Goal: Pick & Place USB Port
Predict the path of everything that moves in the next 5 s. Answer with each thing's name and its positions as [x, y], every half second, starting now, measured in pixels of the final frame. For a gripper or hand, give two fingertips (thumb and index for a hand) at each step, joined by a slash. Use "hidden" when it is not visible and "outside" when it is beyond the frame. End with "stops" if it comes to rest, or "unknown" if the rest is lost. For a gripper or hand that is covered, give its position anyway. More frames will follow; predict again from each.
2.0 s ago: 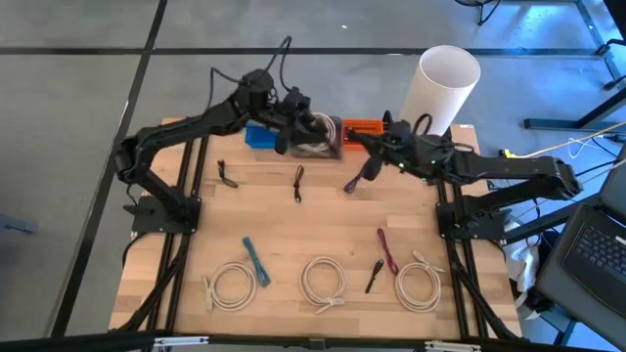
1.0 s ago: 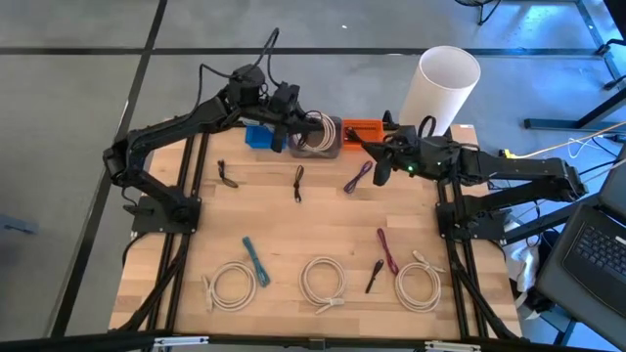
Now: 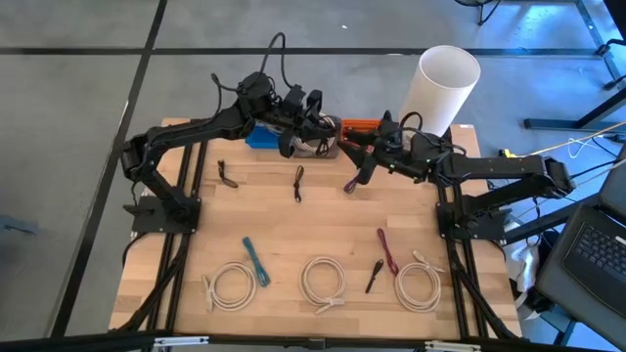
black looped USB cable: [324, 137] [338, 137] [340, 136] [355, 133] [370, 130] [358, 125] [358, 125] [359, 129] [360, 132] stops
robot's left gripper: [336, 132]/[335, 134] [348, 136]/[347, 137] [350, 135]/[349, 137] [349, 124]/[341, 134] [328, 115]/[323, 120] [307, 108]/[306, 116] stops
robot's right gripper: [337, 141]/[342, 132] [332, 143]/[336, 136] [334, 140]/[335, 139] [350, 130]/[350, 129] [376, 140]/[377, 140] [355, 128]/[355, 127] [360, 123]/[361, 122] [361, 126]/[362, 125] [364, 129]/[364, 128] [364, 139]/[364, 138] [358, 138]/[364, 131]

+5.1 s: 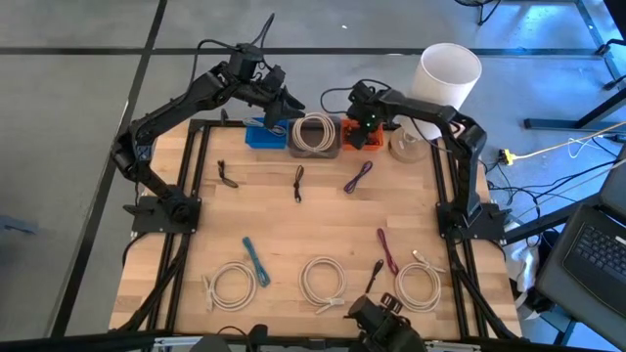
purple bundled cable: [358, 177] [358, 177] [358, 177] hidden hidden hidden hidden [350, 150] [342, 142] [334, 134] [330, 130]
robot's left gripper: [304, 109]/[304, 115] [304, 109]/[304, 116] [304, 110]/[304, 117] [304, 111]/[304, 118] [304, 110]/[304, 117] [304, 111]/[304, 118] [301, 115]/[301, 122] [320, 121]/[318, 131] [336, 128]/[331, 139] [337, 126]/[333, 137] [334, 134]/[333, 136]
robot's right gripper: [358, 138]/[364, 130] [352, 145]/[359, 137] [358, 157]/[364, 146] [373, 185]/[367, 173] [360, 184]/[353, 173] [358, 188]/[356, 182] [348, 180]/[348, 180] [340, 134]/[340, 134] [334, 126]/[334, 126] [329, 126]/[329, 126] [328, 125]/[328, 125]

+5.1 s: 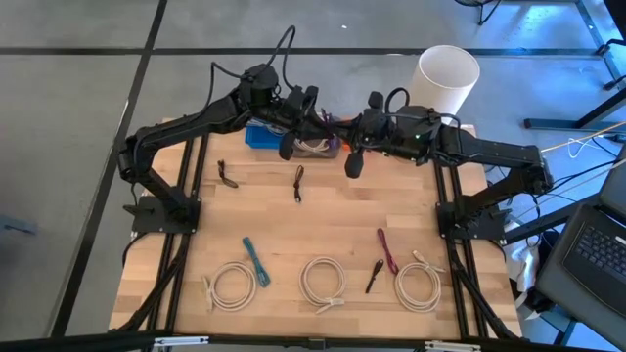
purple bundled cable: [330, 129] [326, 124] [303, 110] [289, 116] [276, 123] [269, 126] [266, 128] stops
hand on the left: outside outside outside outside [217, 331]/[212, 321] [220, 329]/[215, 318] [226, 324]/[220, 313] [231, 320]/[225, 308] [229, 319]/[221, 303] outside outside
robot's left gripper: [334, 134]/[333, 135] [330, 129]/[329, 130] [305, 114]/[305, 115] [263, 101]/[263, 102] [253, 118]/[253, 119] [255, 122]/[255, 123] [256, 128]/[256, 129] [258, 130]/[257, 131] [257, 125]/[256, 132] [260, 126]/[262, 133] [245, 176]/[246, 183]
robot's right gripper: [328, 125]/[329, 123] [353, 123]/[364, 107] [404, 139]/[421, 127] stops

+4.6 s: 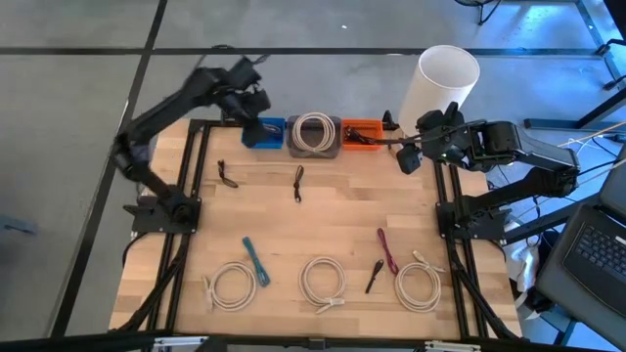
white coiled cable: [231, 286] [231, 286] [231, 286] [231, 286] [231, 286] [232, 294] [263, 287] [299, 231] [314, 132] [315, 114] [313, 125]
robot's left gripper: [264, 132]/[267, 138] [240, 189]/[241, 196] [229, 233]/[233, 240] [228, 254]/[230, 263] [228, 262]/[230, 270] [230, 270]/[230, 272] [253, 269]/[253, 271] [293, 216]/[293, 217] [307, 109]/[308, 110] [309, 95]/[310, 96] [307, 107]/[308, 109]

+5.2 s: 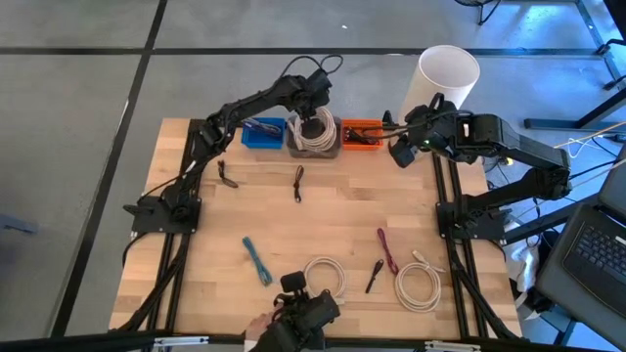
black bundled USB cable: [298, 183] [298, 183] [298, 183] [298, 183] [298, 183] [298, 183] [298, 183] [302, 180] [310, 173] [339, 137] [338, 133]
robot's left gripper: [308, 110]/[308, 111] [310, 113]/[311, 118] [304, 103]/[307, 114] [295, 112]/[299, 123] [290, 151]/[296, 159] [291, 176]/[298, 181] [292, 182]/[298, 186] [294, 189]/[297, 191] [299, 183]/[299, 184] [341, 139]/[340, 140] [341, 137]/[341, 139]
robot's right gripper: [398, 133]/[413, 120] [398, 133]/[414, 120] [398, 133]/[414, 120] [399, 133]/[415, 120] [401, 135]/[418, 123] [402, 135]/[418, 123] [402, 135]/[418, 123] [400, 134]/[416, 123] [399, 134]/[416, 123] [365, 132]/[377, 118] [333, 137]/[342, 120]

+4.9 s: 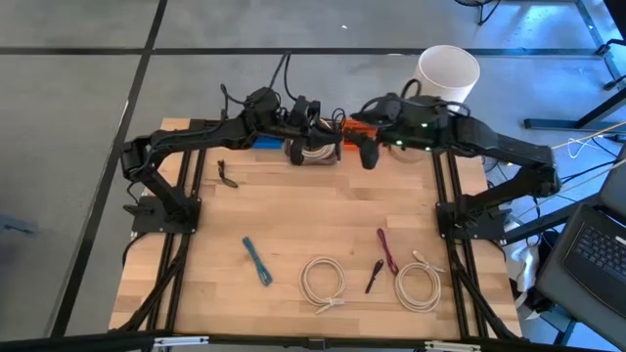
black bundled USB cable: [338, 132] [337, 136] [354, 137] [364, 136] [364, 130] [362, 134] stops
hand on the right: outside outside outside outside [394, 341]/[399, 329] [386, 335]/[390, 322] [384, 332]/[389, 316] [385, 334]/[391, 316] outside outside outside
robot's left gripper: [341, 137]/[341, 139] [341, 141]/[340, 142] [333, 147]/[333, 154] [321, 146]/[324, 153] [321, 147]/[323, 154] [320, 148]/[323, 154] [318, 150]/[321, 156] [317, 151]/[320, 157] [314, 154]/[317, 160] stops
robot's right gripper: [340, 133]/[349, 117] [330, 132]/[332, 129] [366, 131]/[366, 131] [359, 133]/[359, 133] [363, 122]/[363, 122] [359, 128]/[359, 128] [356, 132]/[357, 130] [357, 137]/[361, 129] [354, 138]/[359, 131] [369, 218]/[372, 210] [376, 228]/[385, 223]

